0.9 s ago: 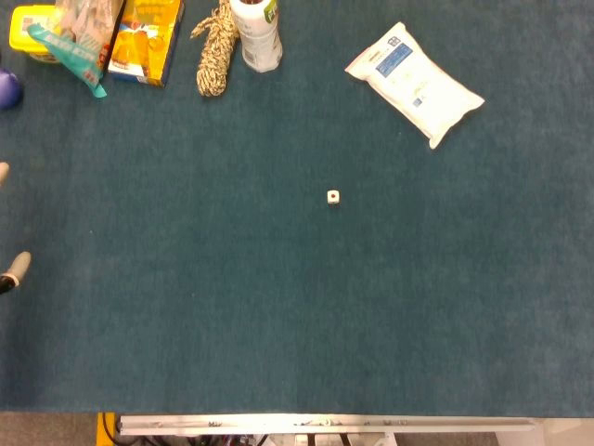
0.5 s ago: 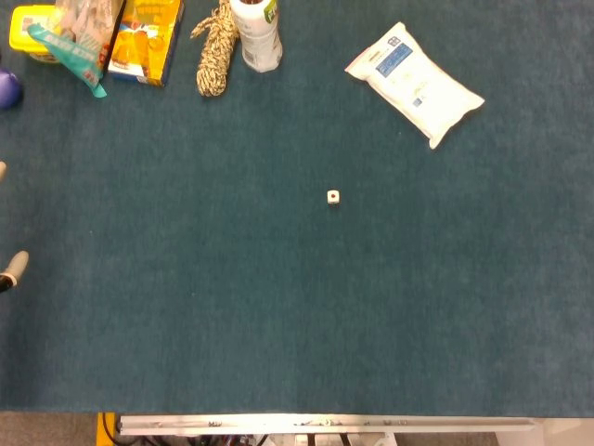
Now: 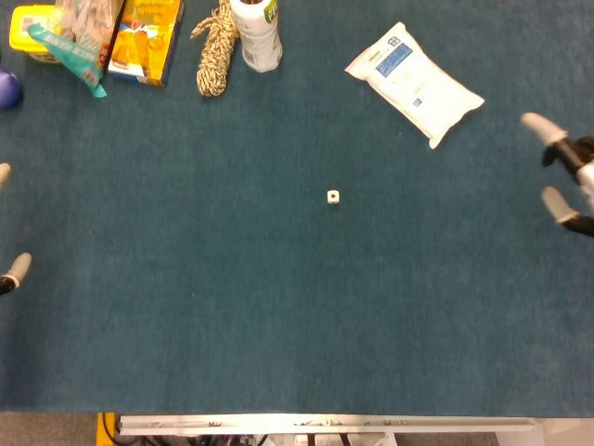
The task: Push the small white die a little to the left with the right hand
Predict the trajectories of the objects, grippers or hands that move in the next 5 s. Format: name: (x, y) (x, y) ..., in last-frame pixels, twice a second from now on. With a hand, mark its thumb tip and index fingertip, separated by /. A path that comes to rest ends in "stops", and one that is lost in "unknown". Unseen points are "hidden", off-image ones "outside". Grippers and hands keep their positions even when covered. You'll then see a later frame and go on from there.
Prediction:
small white die: (333, 197) (333, 197) (333, 197) (333, 197) (333, 197) (331, 197) (317, 201) (314, 202) (308, 205) (303, 211) (302, 213)
left robot hand: (27, 256)/(6, 166) (31, 259)/(14, 170) (33, 261)/(17, 171) (33, 261)/(18, 172) (28, 262)/(11, 173) (25, 262)/(7, 173) (20, 262)/(2, 173) (20, 262)/(2, 173) (17, 263)/(0, 174) (15, 262)/(0, 173) (12, 255)/(0, 168)
right robot hand: (548, 191)/(526, 118) (448, 197)/(396, 157) (411, 200)/(372, 184) (385, 205)/(357, 199) (373, 198)/(349, 192) (365, 200)/(342, 195) (344, 201)/(318, 197) (347, 199)/(321, 193) (340, 203)/(314, 198) (339, 202)/(310, 194) (420, 169)/(411, 129)

